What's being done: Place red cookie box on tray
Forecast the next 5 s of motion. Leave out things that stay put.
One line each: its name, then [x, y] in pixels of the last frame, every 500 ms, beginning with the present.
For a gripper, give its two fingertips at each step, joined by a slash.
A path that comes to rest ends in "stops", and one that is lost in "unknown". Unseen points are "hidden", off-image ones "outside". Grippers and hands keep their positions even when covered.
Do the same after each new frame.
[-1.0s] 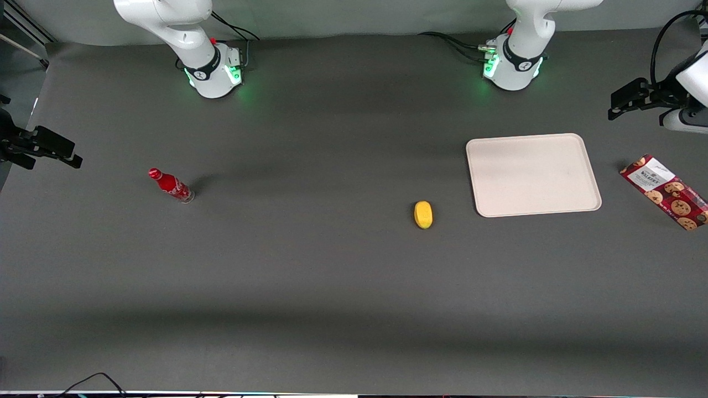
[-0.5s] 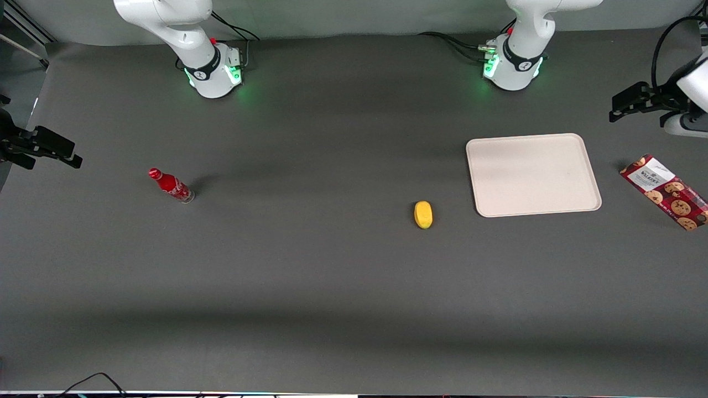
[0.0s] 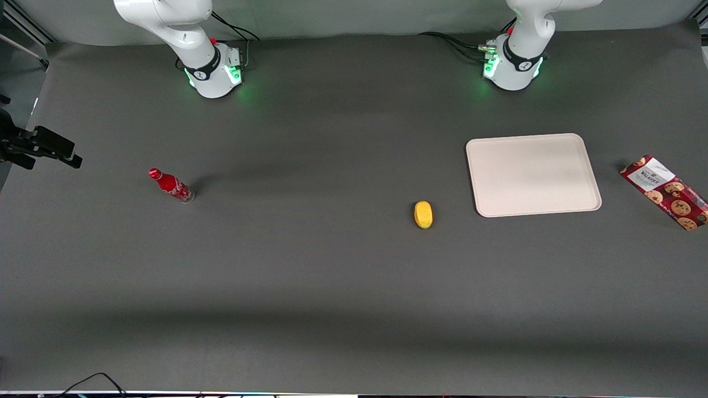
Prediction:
red cookie box: [667, 192] [667, 192] [668, 193] [669, 193] [674, 188] [696, 156] hidden [680, 113] [621, 150] [595, 155] [587, 160]
gripper: outside outside [691, 204]/outside [672, 210]/[695, 205] [673, 214]/[682, 212] outside outside [692, 150]/[705, 150] [610, 172]/[619, 172] [590, 172]/[598, 173] [580, 177]/[599, 179]

